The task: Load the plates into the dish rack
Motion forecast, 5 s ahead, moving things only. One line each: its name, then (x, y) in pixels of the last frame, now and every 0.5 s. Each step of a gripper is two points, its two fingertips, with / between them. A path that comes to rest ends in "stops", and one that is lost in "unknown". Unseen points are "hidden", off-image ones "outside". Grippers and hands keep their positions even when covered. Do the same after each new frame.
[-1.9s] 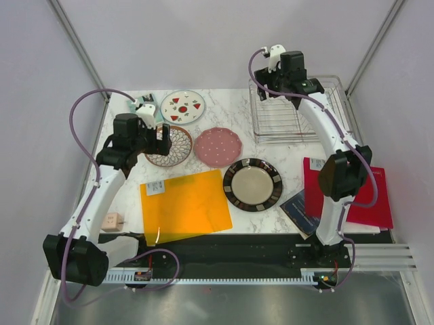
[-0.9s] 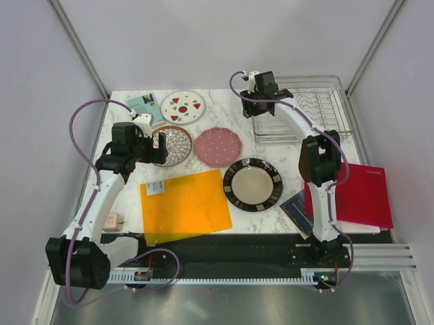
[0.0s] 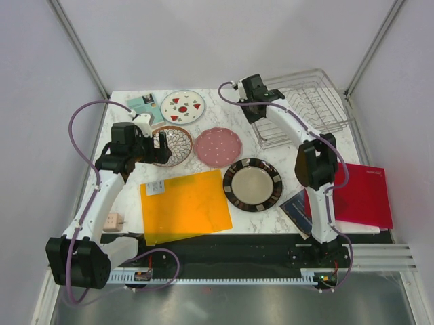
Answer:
wire dish rack: (300, 109) (280, 117) (290, 113) (301, 111) (302, 112) (304, 112) stops
black-rimmed beige plate: (252, 185) (252, 185) (252, 185) (252, 185) (252, 185) (252, 185) (252, 185) (252, 185) (252, 185) (249, 191) (251, 195)
robot's left gripper: (149, 150)/(170, 152) (154, 151)/(174, 153) (159, 151)/(177, 152) (160, 154)/(178, 155) (163, 157)/(179, 158) (167, 161)/(182, 162) (178, 155)/(194, 158) (208, 179)/(218, 177) (223, 184)/(232, 182) (223, 190)/(223, 190) (225, 190)/(225, 190)
robot's right gripper: (251, 119)/(251, 119) (268, 128)/(268, 128) (293, 137)/(293, 137) (310, 141)/(310, 141) (311, 144)/(311, 144) (316, 148)/(317, 145) (323, 135)/(333, 112) (281, 171)/(293, 166) (273, 182)/(285, 182) (272, 182)/(284, 185) (267, 189)/(276, 192)

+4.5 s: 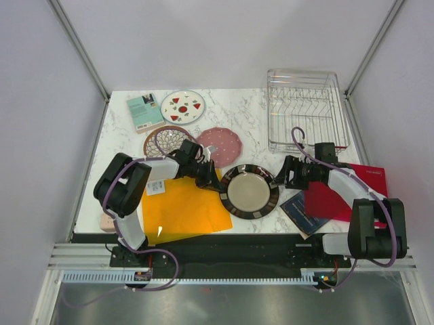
black-rimmed beige plate: (249, 192) (251, 195) (252, 196) (255, 177) (278, 118) (328, 68) (338, 73) (335, 82) (333, 87) (332, 91) (332, 91)
robot's left gripper: (222, 190)/(222, 190) (225, 191)/(226, 191) (227, 192)/(227, 192) (222, 188)/(225, 188) (202, 116)/(210, 127) (198, 122)/(209, 131) (200, 124)/(210, 132) (203, 127)/(213, 134) (204, 132)/(215, 138) (190, 132)/(200, 133) (174, 121)/(185, 123)
robot's right gripper: (272, 183)/(284, 186) (265, 189)/(274, 193) (266, 192)/(271, 195) (269, 190)/(269, 190) (297, 95)/(297, 95) (344, 72)/(344, 72) (353, 76)/(353, 76) (346, 83)/(346, 83) (334, 83)/(352, 82) (270, 95)/(285, 89) (227, 145)/(234, 141)

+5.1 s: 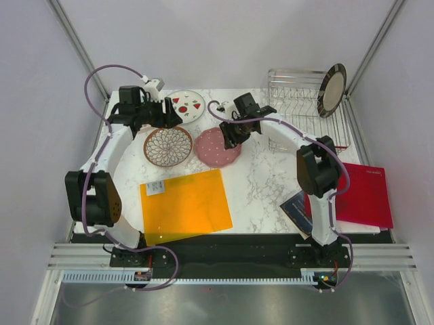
pink polka-dot plate: (218, 147) (218, 147) (218, 147) (218, 147) (215, 149) (213, 137) (216, 128) (229, 125) (308, 64) (324, 76) (326, 85)
robot's left gripper: (171, 119)/(183, 121) (187, 128)/(195, 127) (203, 126)/(210, 130) (204, 134)/(209, 136) (204, 136)/(204, 136) (201, 125)/(201, 125) (204, 116)/(204, 116) (203, 116)/(207, 116) (177, 94)/(189, 96) (182, 110)/(194, 113) (182, 112)/(194, 115)
robot's right gripper: (226, 148)/(232, 143) (228, 154)/(237, 148) (233, 142)/(244, 135) (239, 133)/(252, 127) (245, 132)/(257, 127) (239, 129)/(251, 125) (229, 129)/(240, 128) (239, 124)/(242, 124) (322, 62)/(326, 63) (335, 72)/(340, 71) (334, 80)/(339, 79)

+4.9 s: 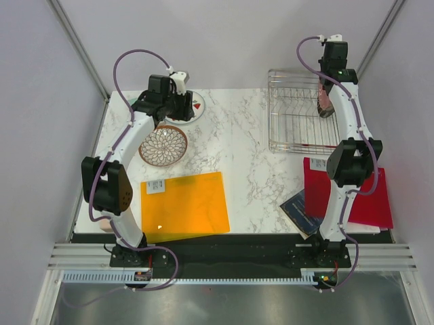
pink polka-dot plate: (326, 85) (325, 85) (328, 85) (326, 91) (324, 95) stops
brown-rimmed flower-pattern plate: (163, 146) (163, 146) (163, 146) (163, 146) (163, 146) (163, 146) (163, 146) (173, 145) (176, 146) (178, 145) (225, 91)
robot's left gripper: (182, 111)/(194, 114) (182, 115)/(193, 117) (183, 115)/(194, 118) (181, 121)/(192, 123) (145, 136)/(158, 134) (139, 151)/(151, 148) (140, 157)/(150, 153) (152, 150)/(152, 150) (156, 150)/(156, 150) (158, 150)/(160, 149) (136, 121)/(146, 118)
robot's right gripper: (335, 79)/(339, 78) (333, 78)/(338, 77) (337, 78)/(341, 77) (332, 83)/(337, 82) (317, 88)/(334, 85) (229, 103)/(245, 94) (206, 132)/(218, 130) (193, 143)/(203, 146) (188, 145)/(196, 149) (195, 149)/(195, 149) (228, 118)/(228, 118)

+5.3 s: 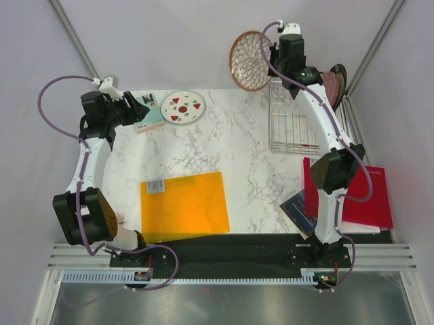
brown-rimmed flower-pattern plate: (252, 61) (291, 49) (313, 69) (320, 74) (317, 83) (313, 90) stops
robot's left gripper: (138, 111)/(149, 109) (156, 124)/(166, 122) (157, 130)/(167, 128) (158, 131)/(167, 129) (158, 132)/(167, 130) (159, 133)/(169, 131) (159, 131)/(169, 129) (147, 124)/(159, 121) (145, 140)/(150, 139) (145, 143)/(152, 141) (138, 138)/(145, 135)
robot's right gripper: (272, 65)/(272, 65) (317, 52)/(317, 52) (324, 64)/(324, 64) (333, 72)/(333, 72) (329, 78)/(329, 78) (321, 87)/(322, 86) (311, 82)/(328, 77) (221, 79)/(235, 66) (196, 116)/(196, 116) (190, 111)/(190, 111) (192, 119)/(192, 119)

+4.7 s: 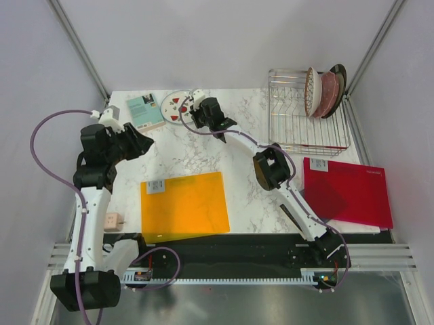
white watermelon-pattern plate: (182, 107) (184, 110) (195, 128) (199, 133) (201, 132) (206, 134) (207, 136) (205, 137) (207, 132) (230, 95) (289, 56)
robot's left gripper: (144, 142)/(152, 140) (137, 138)/(145, 134) (152, 156)/(160, 149) (169, 154)/(175, 146) (185, 145)/(189, 142) (188, 143)/(188, 143) (189, 145)/(189, 145) (188, 147)/(188, 147) (185, 147)/(189, 142) (165, 118)/(171, 115) (172, 129)/(178, 126)
robot's right gripper: (192, 118)/(192, 118) (194, 122)/(194, 122) (208, 140)/(208, 140) (205, 126)/(215, 119) (224, 123)/(233, 120) (220, 130)/(229, 129) (220, 128)/(226, 129) (221, 130)/(222, 131) (222, 129)/(222, 129) (241, 93)/(241, 93) (308, 45)/(308, 45)

